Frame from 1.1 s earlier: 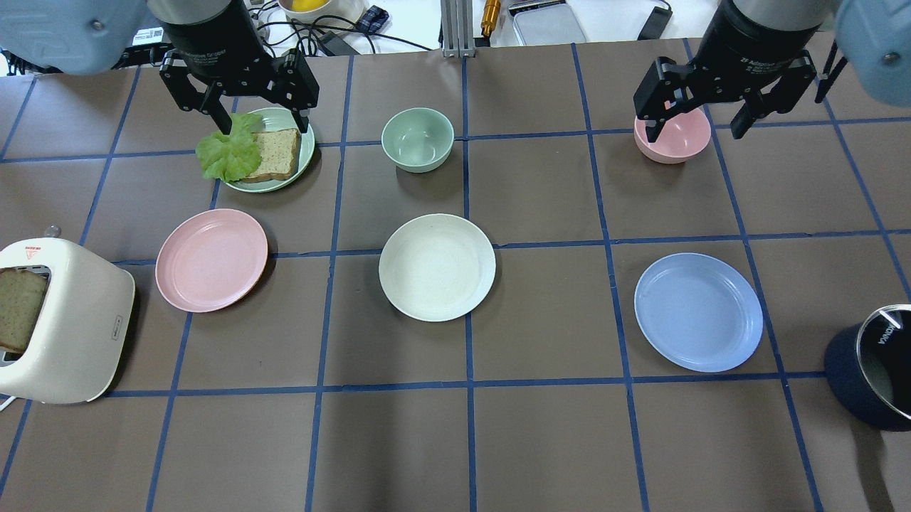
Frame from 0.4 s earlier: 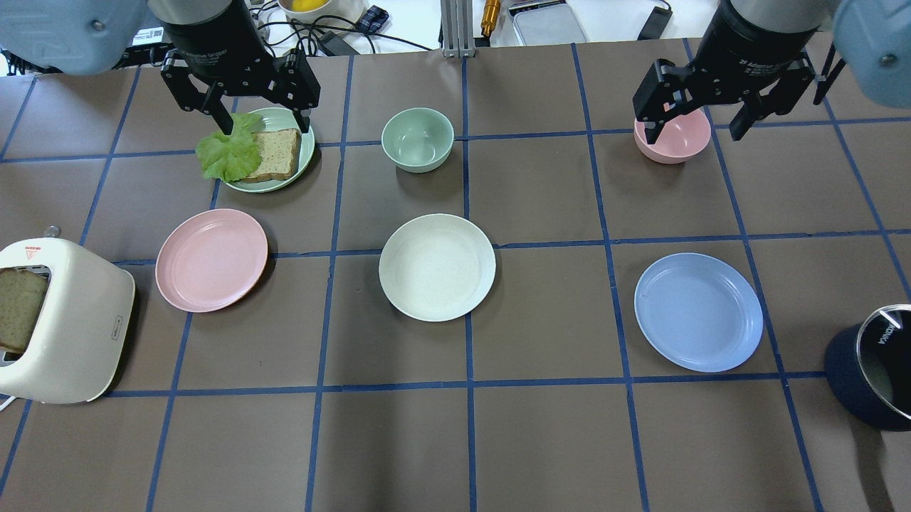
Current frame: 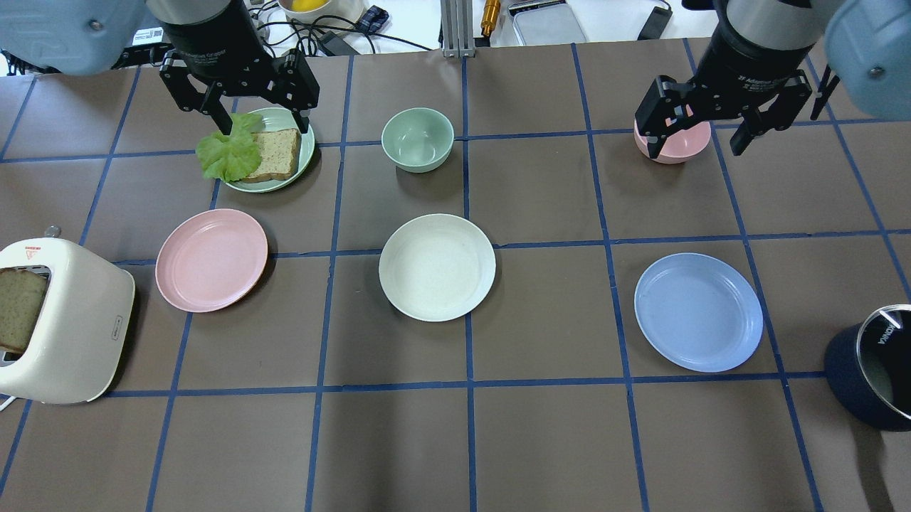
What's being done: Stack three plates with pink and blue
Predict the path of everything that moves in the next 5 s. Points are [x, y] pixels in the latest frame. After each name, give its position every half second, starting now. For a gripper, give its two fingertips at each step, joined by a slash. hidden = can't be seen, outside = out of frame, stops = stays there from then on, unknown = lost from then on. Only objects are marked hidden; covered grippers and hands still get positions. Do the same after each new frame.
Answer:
pink plate: [212, 260] [212, 260] [212, 260] [212, 260] [212, 260] [215, 258] [224, 253] [267, 246] [333, 239] [377, 244] [409, 255]
blue plate: [697, 311] [697, 311] [697, 311] [697, 311] [697, 311] [697, 311] [697, 311] [703, 301] [714, 284] [720, 269] [724, 255]
robot's left gripper: [232, 131]/[303, 129] [233, 134]/[303, 132] [236, 148]/[303, 146] [256, 195]/[311, 193] [254, 242]/[302, 240] [259, 259]/[292, 259] [272, 255]/[280, 254] [304, 235]/[308, 235] [376, 215]/[379, 215] [457, 222]/[460, 222] [487, 237]/[492, 237]
robot's right gripper: [654, 153]/[730, 151] [673, 204]/[742, 206] [715, 274]/[774, 279] [725, 294]/[779, 297] [730, 298]/[780, 302] [736, 304]/[769, 307] [746, 305]/[766, 307] [751, 308]/[753, 308] [770, 287]/[772, 287] [794, 256]/[797, 256] [797, 246]/[799, 246]

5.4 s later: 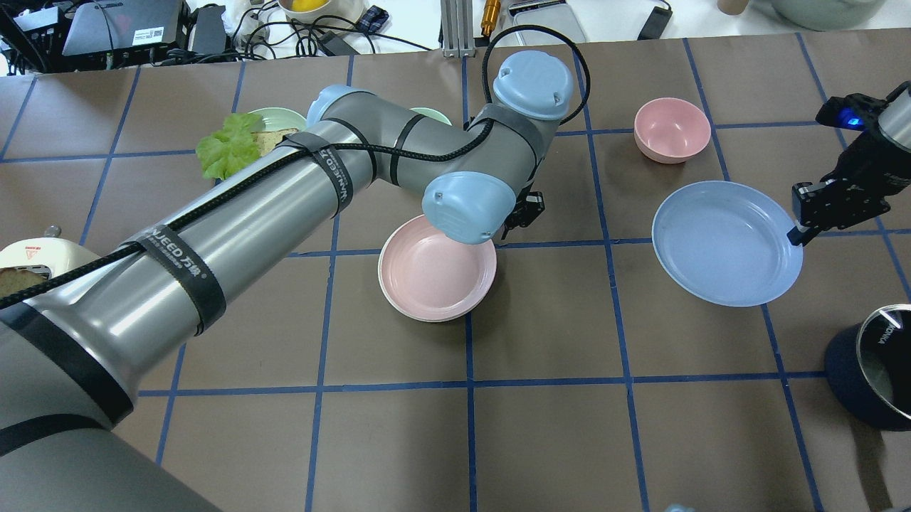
blue plate: [727, 243] [690, 236] [634, 230] [542, 226] [476, 234] [453, 243] [448, 250] [444, 256] [441, 259] stops
robot's left gripper: [468, 235]/[497, 234] [422, 192]/[480, 192] [349, 165]/[414, 161] [300, 180]/[367, 177] [280, 177]/[347, 172] [275, 177]/[342, 171] stops
robot's right gripper: [793, 241]/[796, 241] [776, 228]/[778, 228] [706, 227]/[708, 227] [597, 224]/[600, 224] [532, 234]/[534, 234] [510, 246]/[512, 246] [505, 248]/[507, 248] [503, 252]/[508, 253] [503, 224]/[526, 227] [581, 140]/[619, 142] [623, 123]/[685, 120]

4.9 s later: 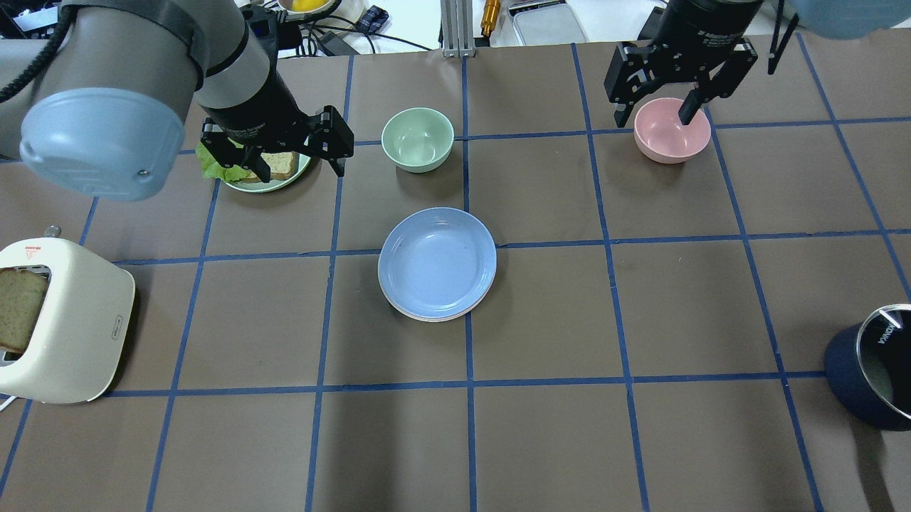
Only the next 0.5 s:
robot's right gripper: [620, 122]/[679, 120] [637, 106]/[712, 98]

